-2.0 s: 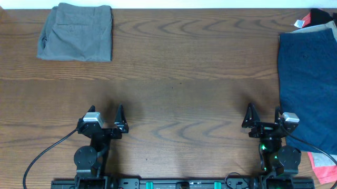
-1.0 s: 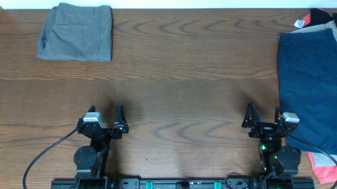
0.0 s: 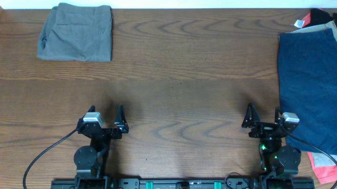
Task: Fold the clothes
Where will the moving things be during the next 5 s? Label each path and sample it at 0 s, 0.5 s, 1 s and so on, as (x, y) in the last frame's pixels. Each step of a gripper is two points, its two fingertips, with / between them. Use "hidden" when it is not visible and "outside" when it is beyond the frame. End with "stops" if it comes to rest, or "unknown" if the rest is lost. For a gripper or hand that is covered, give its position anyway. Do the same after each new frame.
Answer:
right gripper: (250, 103)/(277, 107) (240, 107)/(262, 108) (230, 112)/(246, 108) (238, 93)/(249, 85) (249, 68)/(257, 55) (260, 43)/(265, 25) (261, 50)/(262, 35) (261, 56)/(262, 43) (264, 58)/(265, 46) (267, 59)/(268, 47) (268, 60)/(269, 48)

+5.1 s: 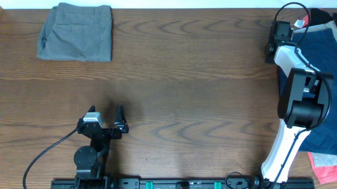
dark blue shorts: (312, 91) (312, 91) (312, 91) (313, 91) (316, 91) (303, 89) (265, 88) (221, 91) (194, 95) (189, 96) (189, 96)
right gripper: (269, 60)/(270, 48) (268, 59)/(269, 47) (273, 58)/(275, 49) (281, 52)/(282, 46) (291, 43)/(292, 39) (270, 40)/(271, 36) (217, 45)/(216, 41) (172, 62)/(170, 54) (163, 80)/(158, 61) (216, 75)/(216, 61) (236, 86)/(239, 73)

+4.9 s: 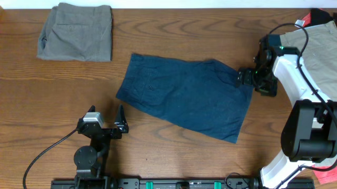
dark blue shorts: (189, 96) (189, 96) (189, 96) (193, 92) (197, 88) (200, 85) (200, 85) (199, 85) (198, 85) (197, 87) (195, 89)
right gripper: (237, 83)/(240, 70) (233, 96)/(237, 84) (240, 97)/(242, 90) (245, 88)/(247, 82) (249, 79)/(251, 73) (245, 71)/(247, 64) (207, 67)/(210, 54) (179, 85)/(179, 75) (161, 97)/(160, 89) (184, 85)/(184, 75) (206, 73)/(208, 60)

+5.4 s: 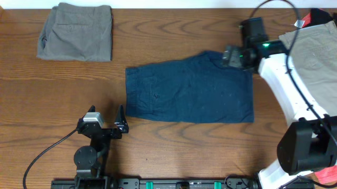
dark blue shorts: (194, 90) (194, 90) (194, 90) (194, 90) (194, 90) (194, 90) (194, 90) (187, 93) (180, 96) (173, 99) (165, 94)
left gripper: (93, 106)/(121, 104) (94, 105)/(122, 104) (107, 105)/(132, 109) (114, 97)/(138, 105) (138, 76)/(140, 85) (133, 79)/(134, 88) (135, 81)/(137, 89) (128, 85)/(129, 92) (120, 90)/(121, 95) (113, 94)/(113, 98) (119, 82)/(119, 85)
right gripper: (224, 64)/(227, 48) (244, 61)/(250, 46) (253, 60)/(260, 45) stops

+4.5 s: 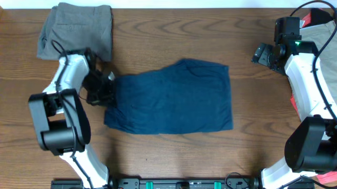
dark blue shorts: (173, 99) (165, 94) (169, 93) (176, 93) (184, 94) (187, 98) (191, 101) (193, 100) (193, 100) (193, 100) (198, 105)
left gripper: (113, 94)/(113, 98) (119, 82)/(119, 85) (140, 77)/(140, 80) (165, 75)/(164, 78) (178, 75)/(176, 78) (190, 81)/(188, 85) (199, 87)/(196, 89) (205, 81)/(198, 93) (200, 84)/(192, 95) (207, 102)/(200, 110) (214, 114)/(209, 120)

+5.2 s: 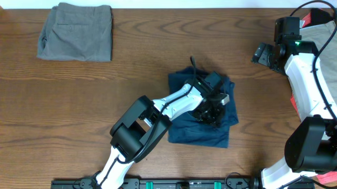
dark blue shorts: (202, 108) (202, 108) (203, 109) (204, 110) (204, 113) (204, 113) (204, 113) (200, 118) (195, 120) stops
left gripper: (217, 118)/(212, 123) (215, 98)/(210, 106) (213, 79)/(209, 88) (215, 83)/(212, 91) (215, 89)/(212, 96) (199, 94)/(192, 103) (187, 112)/(183, 120) (181, 126)/(178, 133) (175, 119)/(172, 128) (172, 104)/(169, 115) (167, 97)/(165, 108)

